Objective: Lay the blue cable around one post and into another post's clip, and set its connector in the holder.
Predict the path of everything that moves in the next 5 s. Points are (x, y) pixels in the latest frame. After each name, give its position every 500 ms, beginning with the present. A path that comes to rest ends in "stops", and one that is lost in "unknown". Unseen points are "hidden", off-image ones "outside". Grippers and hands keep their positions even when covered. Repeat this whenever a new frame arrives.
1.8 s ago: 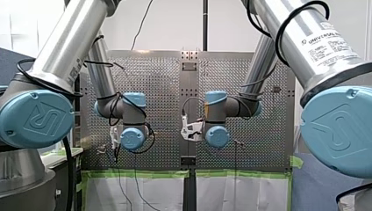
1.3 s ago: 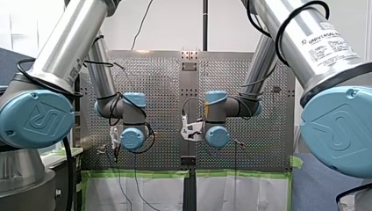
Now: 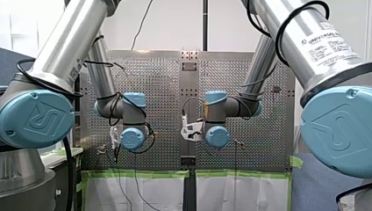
blue cable: (138, 184) (138, 184) (138, 184) (138, 184) (138, 184) (138, 184) (138, 184) (137, 184) (133, 184) (134, 182) (138, 174)
robot's left gripper: (146, 128) (146, 128) (146, 128) (146, 128) (146, 128) (146, 128) (146, 128) (147, 130) (151, 135) (152, 135) (151, 123)
robot's right gripper: (202, 125) (202, 125) (202, 125) (202, 125) (202, 125) (202, 125) (201, 125) (201, 126) (199, 145) (198, 144) (198, 127)

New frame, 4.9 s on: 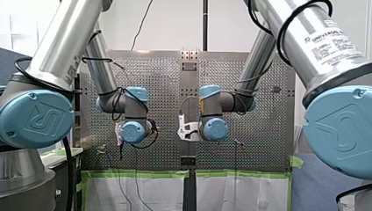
blue cable: (137, 176) (141, 165) (140, 155) (134, 149) (130, 143) (125, 138) (114, 135) (118, 131) (121, 128) (111, 126) (100, 125)
robot's left gripper: (152, 126) (149, 110) (144, 106) (134, 95) (129, 87) (127, 70) (123, 58) (121, 50) (117, 44) (111, 43) (102, 45)
robot's right gripper: (198, 132) (196, 106) (193, 79) (189, 76) (181, 75) (177, 64) (175, 58) (171, 60) (168, 57) (165, 44) (161, 43)

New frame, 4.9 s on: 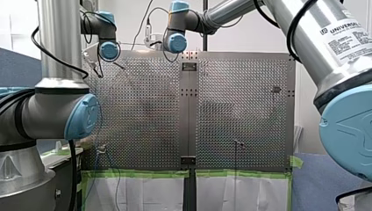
blue cable: (101, 125) (97, 124) (99, 126) (102, 129) (105, 129) (107, 128) (109, 125) (111, 120) (114, 117) (117, 115) (120, 113)
robot's left gripper: (105, 45) (96, 46) (102, 56) (102, 65) (107, 73) (109, 76) stops
robot's right gripper: (162, 42) (159, 46) (156, 50) (158, 54) (163, 60) (170, 75) (176, 83) (180, 93) (191, 102) (203, 110) (212, 117)

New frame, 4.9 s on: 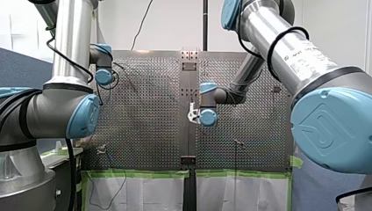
blue cable: (119, 114) (124, 112) (129, 110) (134, 108) (140, 106) (146, 106) (150, 107) (153, 109) (156, 111) (156, 114) (154, 117)
robot's right gripper: (210, 116) (225, 124) (239, 134) (257, 142) (270, 151) (280, 169) (289, 170) (297, 169) (301, 184) (295, 178) (287, 175)

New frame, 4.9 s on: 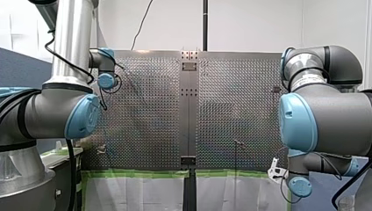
blue cable: (155, 117) (152, 120) (151, 122) stops
robot's left gripper: (113, 81) (109, 84) (106, 85) (105, 90) (103, 92) (101, 92) (104, 83) (101, 75) (101, 59) (103, 46) (106, 38)
robot's right gripper: (289, 176) (283, 175) (281, 175) (280, 175) (279, 174) (278, 174) stops

